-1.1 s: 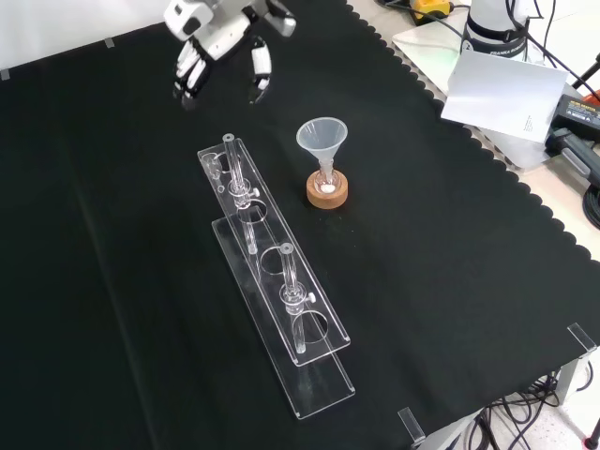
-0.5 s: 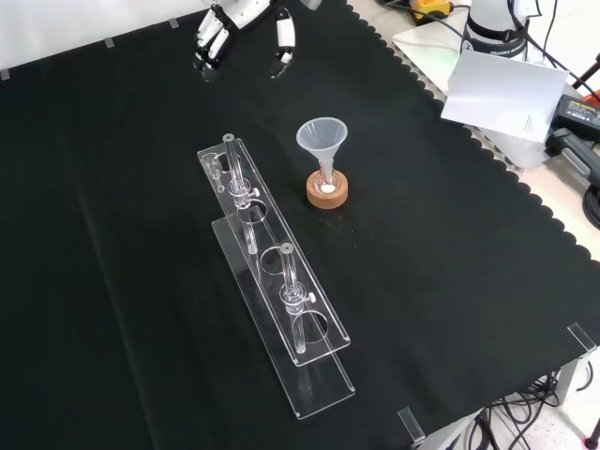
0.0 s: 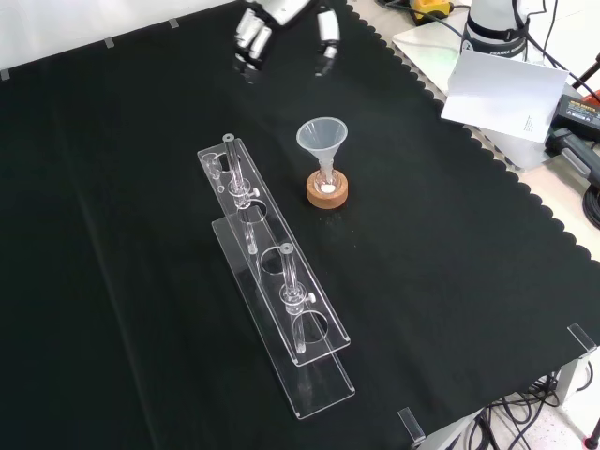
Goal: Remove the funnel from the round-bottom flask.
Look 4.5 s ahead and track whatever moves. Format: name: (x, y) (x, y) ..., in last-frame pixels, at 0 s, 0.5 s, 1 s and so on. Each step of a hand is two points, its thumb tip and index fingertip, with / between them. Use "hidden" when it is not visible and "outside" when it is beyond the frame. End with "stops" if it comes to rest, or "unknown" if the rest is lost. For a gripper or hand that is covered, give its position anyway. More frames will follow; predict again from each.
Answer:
white five-fingered robot hand: (319, 74)/(250, 79) (367, 90)/(278, 98) (384, 113)/(290, 124) (375, 127)/(288, 138) (370, 136)/(286, 148) (366, 143)/(284, 156) (356, 146)/(283, 157) (347, 147)/(287, 152) (348, 146)/(294, 145) (350, 144)/(295, 143)

